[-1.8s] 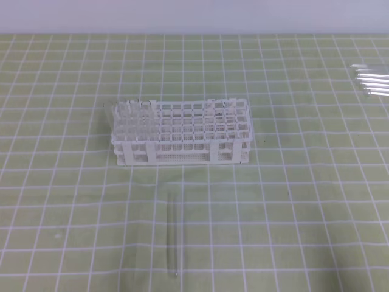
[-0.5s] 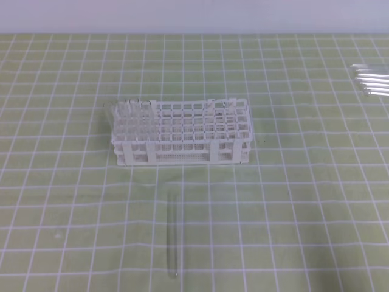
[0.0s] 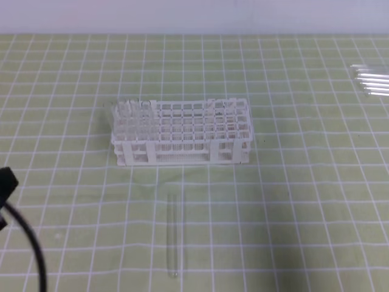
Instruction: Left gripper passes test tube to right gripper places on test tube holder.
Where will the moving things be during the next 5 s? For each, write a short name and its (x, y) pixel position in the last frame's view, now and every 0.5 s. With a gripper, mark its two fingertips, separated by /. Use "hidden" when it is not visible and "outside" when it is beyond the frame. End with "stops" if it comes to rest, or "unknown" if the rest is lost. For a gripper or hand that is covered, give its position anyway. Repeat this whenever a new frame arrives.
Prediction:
left gripper: outside (67, 210)/(67, 221) (118, 220)/(121, 230) (168, 230)/(175, 238) (186, 242)/(203, 247) (165, 245)/(198, 248) (162, 246)/(200, 251) (162, 247)/(197, 256) (164, 256)/(192, 265) (169, 259)/(188, 264) (169, 260)/(182, 264)

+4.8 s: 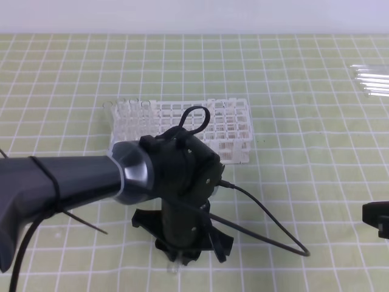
clear glass test tube: (176, 233) (176, 232) (177, 227) (185, 200) (194, 159) (159, 128) (125, 175) (133, 183) (139, 184) (141, 182) (141, 181)
left gripper: (172, 260)/(185, 264) (165, 259)/(178, 264) (162, 254)/(174, 258) (171, 229)/(183, 233) (176, 191)/(188, 196) (152, 159)/(169, 169) (130, 205)/(145, 218) (137, 206)/(151, 219) (142, 206)/(156, 219) stops
right gripper: (364, 219)/(364, 207) (364, 219)/(364, 207) (364, 219)/(364, 207) (364, 220)/(364, 207) (359, 215)/(359, 203) (326, 182)/(327, 170) (244, 135)/(247, 123) (205, 139)/(211, 127) (158, 156)/(189, 130) (116, 155)/(168, 117) (101, 154)/(152, 118)

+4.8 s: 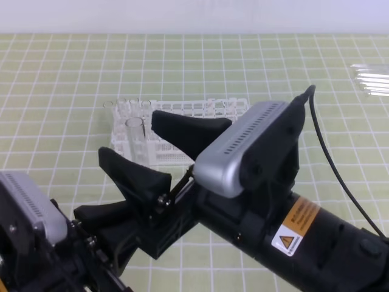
clear glass test tube: (140, 180) (142, 182) (144, 184) (146, 185) (144, 184) (145, 187) (145, 188) (144, 189) (143, 190) (164, 179) (168, 179)
left gripper: (143, 203)/(157, 216) (144, 205)/(158, 217) (145, 206)/(159, 219) (145, 207)/(160, 220) (145, 207)/(159, 220) (146, 208)/(160, 221) (143, 205)/(164, 224) (140, 200)/(168, 227) (137, 194)/(172, 231) (66, 209)/(85, 233) (35, 257)/(48, 273)
right gripper: (101, 153)/(154, 116) (101, 157)/(150, 122) (100, 161)/(146, 127) (103, 158)/(142, 130) (105, 153)/(138, 128) (104, 159)/(135, 135) (106, 159)/(133, 138) (109, 156)/(132, 139) (112, 154)/(130, 141) (138, 140)/(154, 129) (143, 139)/(159, 128)

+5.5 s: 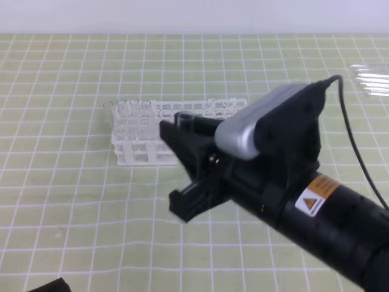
clear glass test tube: (182, 167) (236, 122) (229, 107) (189, 81) (172, 88) (165, 95) (164, 94) (161, 97) (160, 101) (162, 108) (162, 110)
right gripper: (162, 125)/(177, 116) (221, 78)/(236, 72) (215, 64)/(230, 57) (173, 36)/(188, 30) (156, 47)/(169, 42) (150, 55)/(163, 51) (148, 55)/(161, 51) (145, 60)/(158, 55) (143, 65)/(156, 60) (146, 74)/(159, 69) (147, 76)/(159, 71)

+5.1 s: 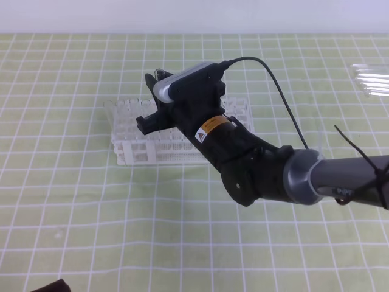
clear glass test tube: (162, 110) (163, 116) (163, 123) (163, 130) stops
right gripper: (147, 76)/(159, 71) (148, 85)/(160, 80) (149, 86)/(165, 78) (140, 79)/(168, 63) (204, 95)/(220, 83) (255, 107)/(261, 99) outside outside outside outside outside

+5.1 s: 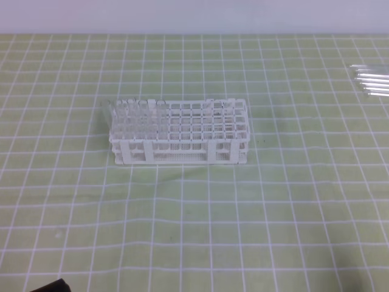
left gripper: (60, 280)/(70, 291) (51, 270)/(61, 281) outside outside outside outside outside outside outside outside outside

